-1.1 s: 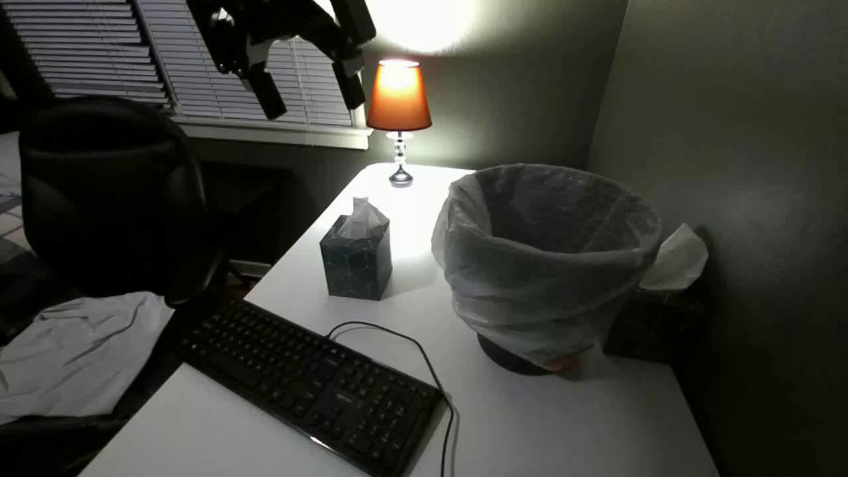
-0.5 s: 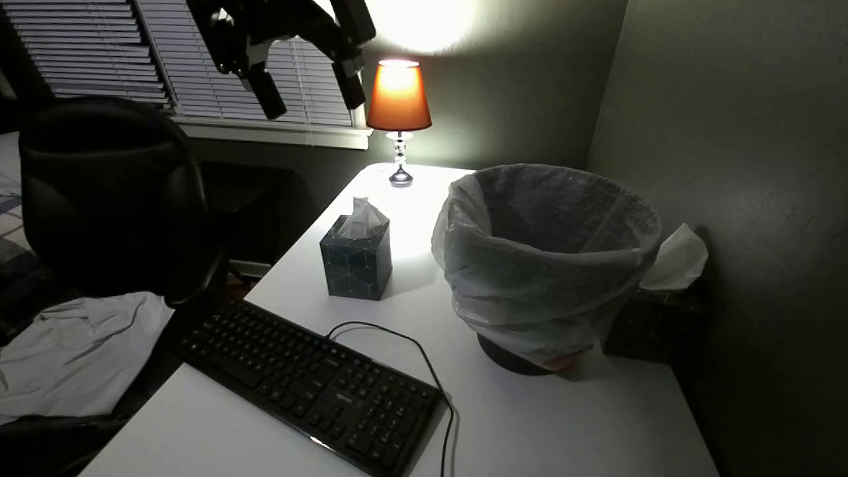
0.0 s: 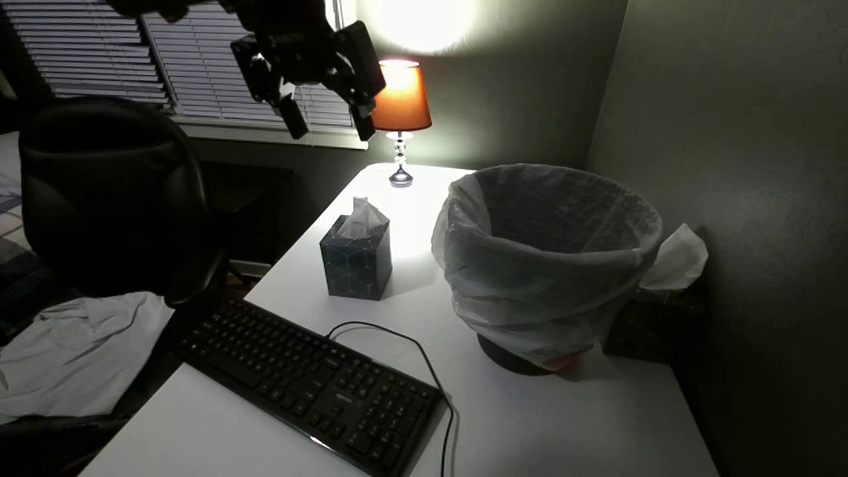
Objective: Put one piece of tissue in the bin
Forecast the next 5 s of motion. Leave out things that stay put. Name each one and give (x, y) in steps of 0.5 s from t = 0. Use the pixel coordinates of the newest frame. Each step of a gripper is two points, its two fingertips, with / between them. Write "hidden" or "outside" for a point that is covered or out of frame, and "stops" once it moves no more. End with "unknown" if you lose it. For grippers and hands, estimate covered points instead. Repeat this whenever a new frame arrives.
white tissue: (362, 220) (362, 220) (362, 220) (362, 220) (362, 220) (362, 220) (362, 220) (358, 201) (355, 166) (357, 124) (360, 81)
gripper: (369, 138)/(306, 138) (366, 169)/(316, 159) (362, 196)/(320, 179) (370, 208)/(337, 188) (380, 213)/(350, 194) (374, 213)/(360, 205) (369, 208)/(368, 208) (361, 182)/(360, 182) (331, 111)/(330, 111) (315, 64)/(314, 64) (322, 22)/(322, 22)

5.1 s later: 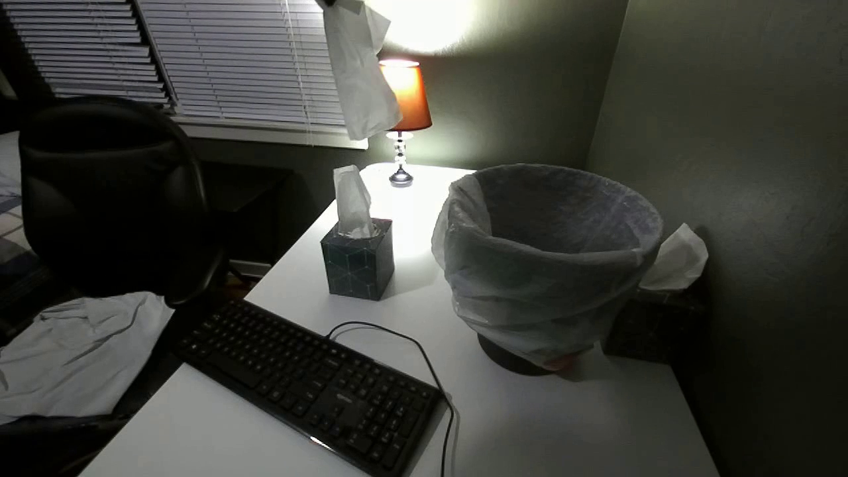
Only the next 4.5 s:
white tissue: (360, 70) (425, 60) (489, 49) (521, 58) (501, 122) (520, 205) (541, 249) (543, 258) stops
gripper: outside outside outside outside outside outside outside outside (393, 36)/(352, 36) (343, 83)/(293, 84)

